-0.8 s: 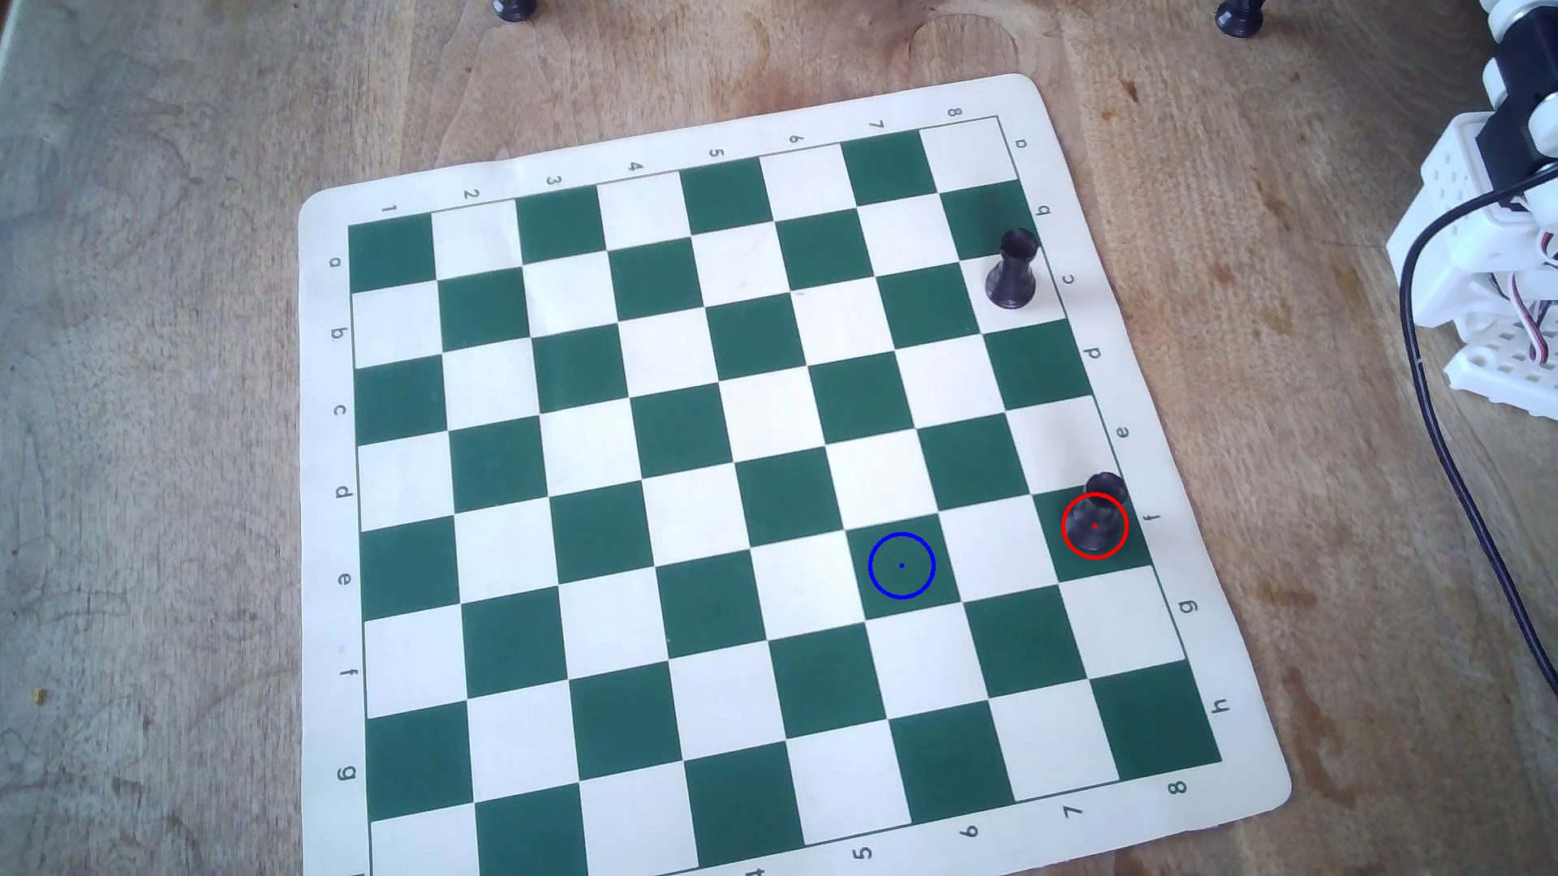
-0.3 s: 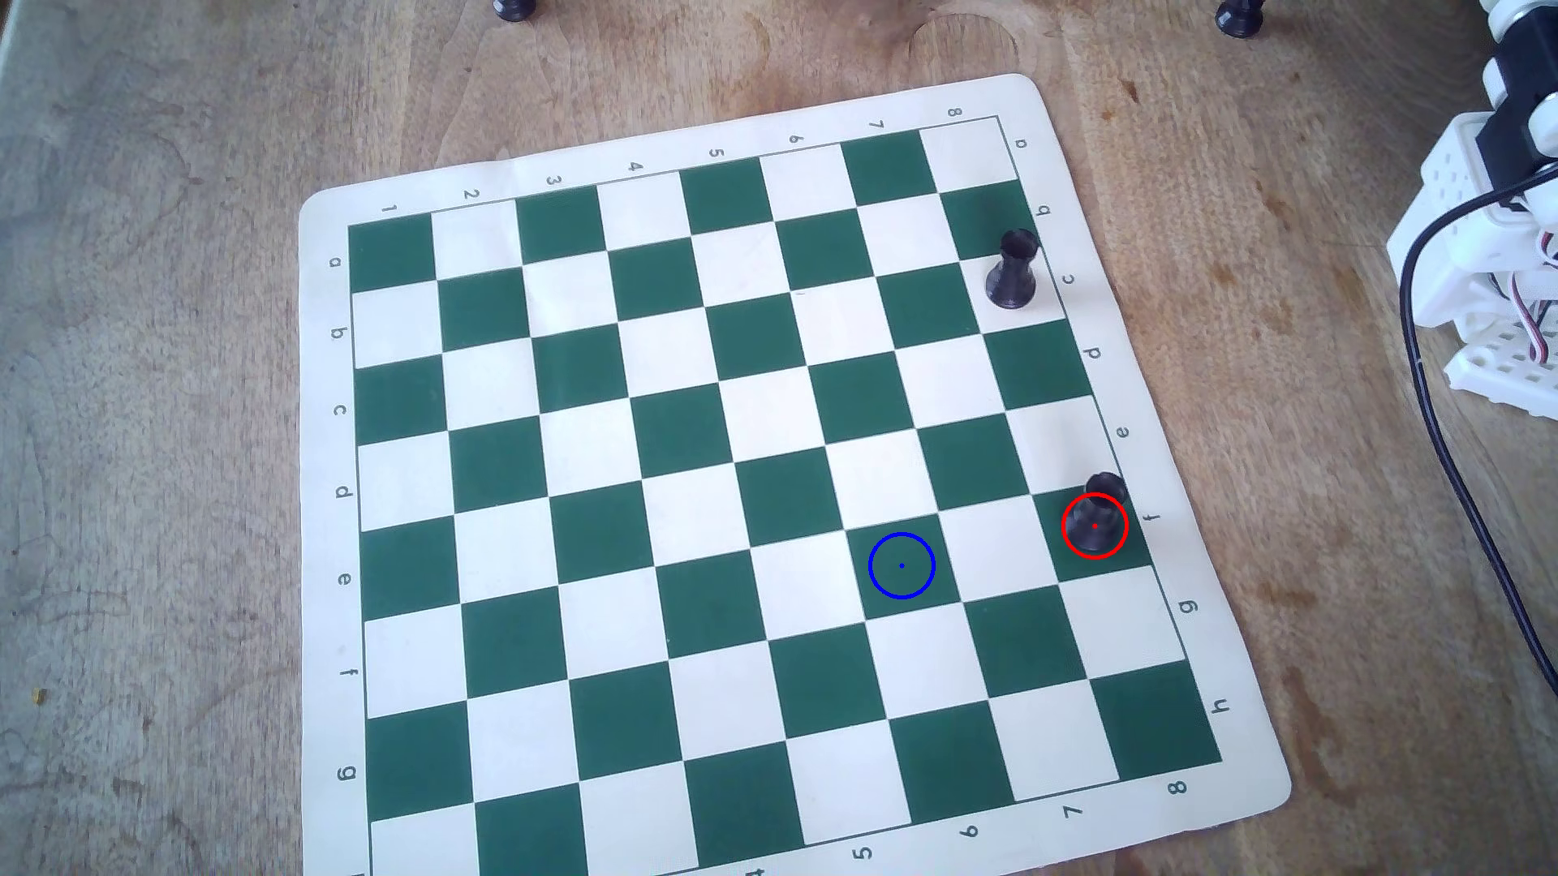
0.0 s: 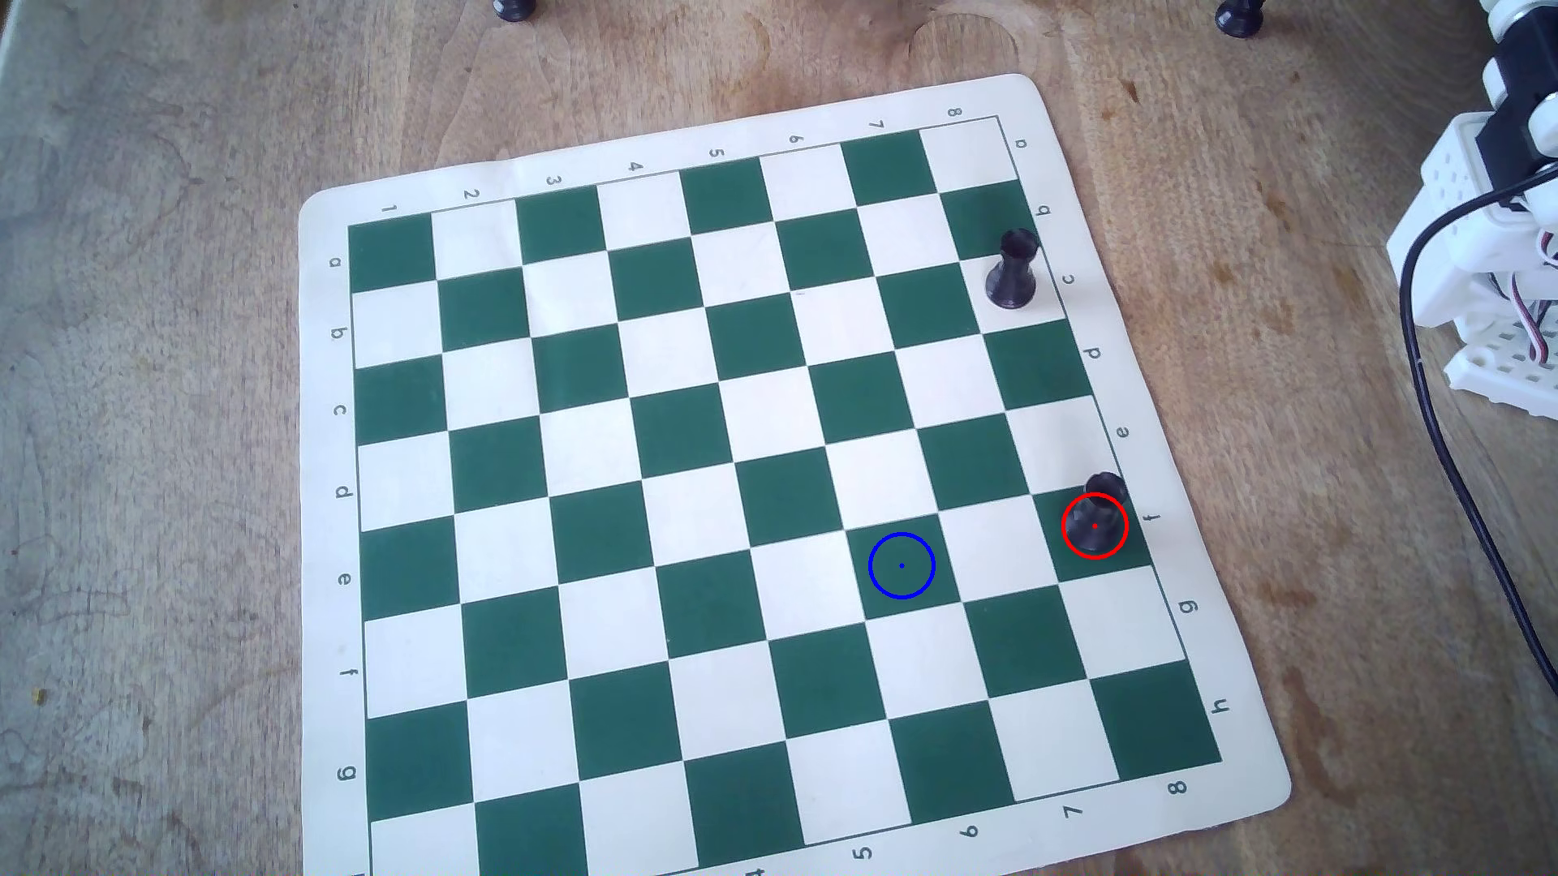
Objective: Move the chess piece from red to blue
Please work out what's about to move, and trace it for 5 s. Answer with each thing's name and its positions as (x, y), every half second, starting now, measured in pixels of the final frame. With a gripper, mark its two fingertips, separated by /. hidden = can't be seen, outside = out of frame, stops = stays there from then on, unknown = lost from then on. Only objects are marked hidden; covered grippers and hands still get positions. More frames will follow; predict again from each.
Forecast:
black rook chess piece: (1095, 513) (1095, 513) (1095, 513) (1095, 513) (1095, 513) (1095, 513) (1095, 513) (1095, 513) (1095, 513) (1088, 494) (1076, 465)
gripper: outside outside outside (1240, 263)/(1282, 354) (1192, 358)/(1239, 456) (1130, 441)/(1171, 520) (1079, 470)/(1118, 551) (1063, 484)/(1095, 549) (1064, 489)/(1089, 538) (1069, 491)/(1076, 505) (1105, 441)/(1112, 455)

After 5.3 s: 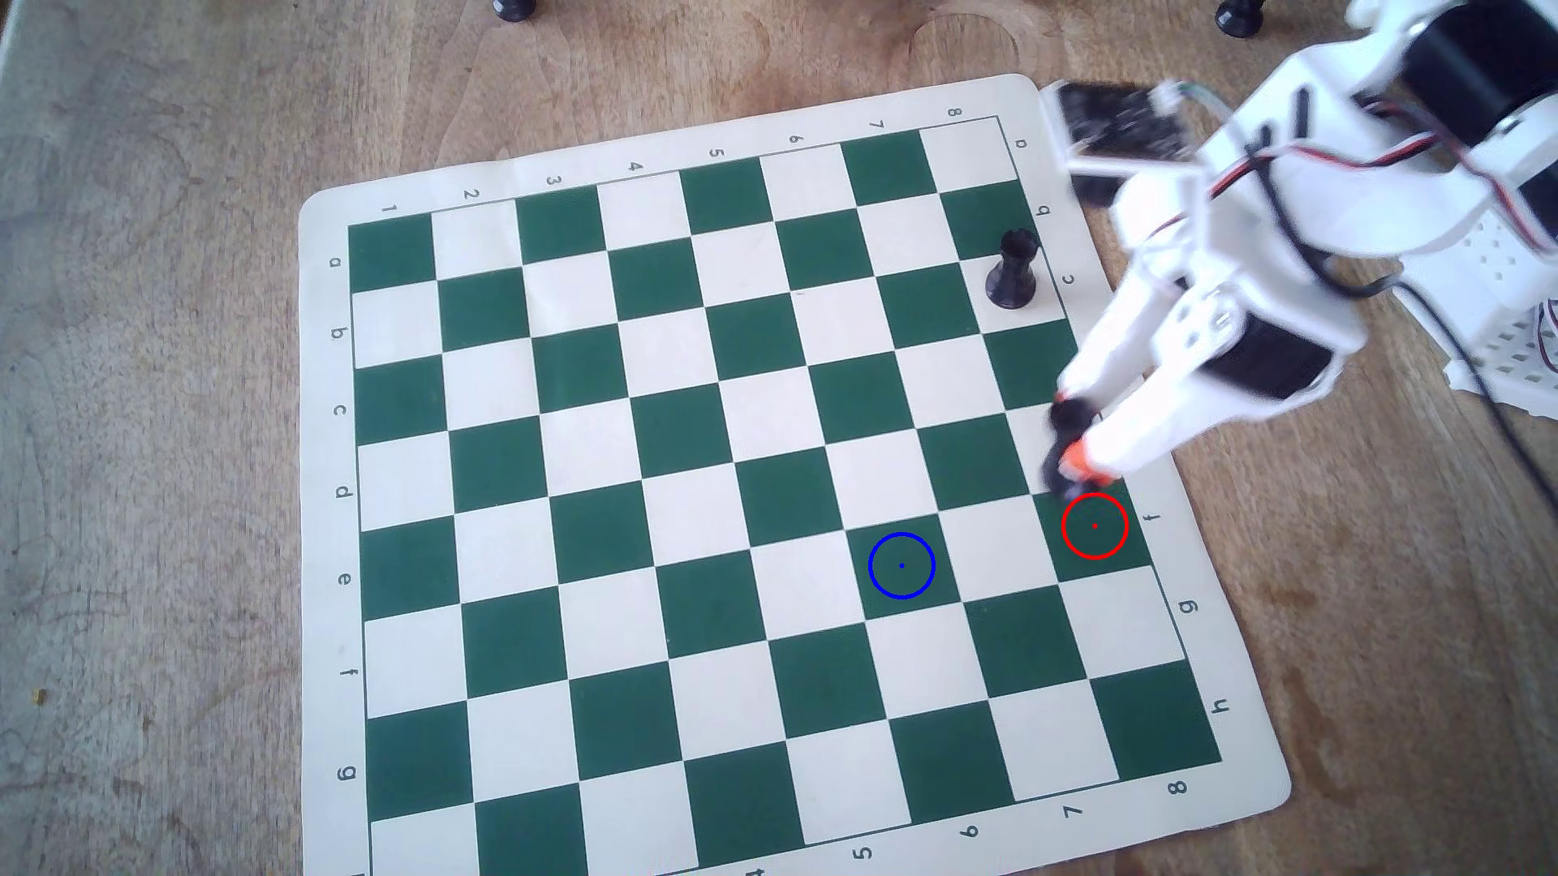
black rook chess piece: (1069, 448) (935, 574) (896, 552) (893, 543) (901, 547) stops
gripper: (1052, 444)/(1058, 459) (928, 574)/(933, 590) (877, 544)/(881, 559) (877, 535)/(881, 550) (885, 541)/(889, 556) (912, 539)/(939, 632) (1145, 366)/(1167, 410) (1105, 289)/(1105, 289) outside outside outside

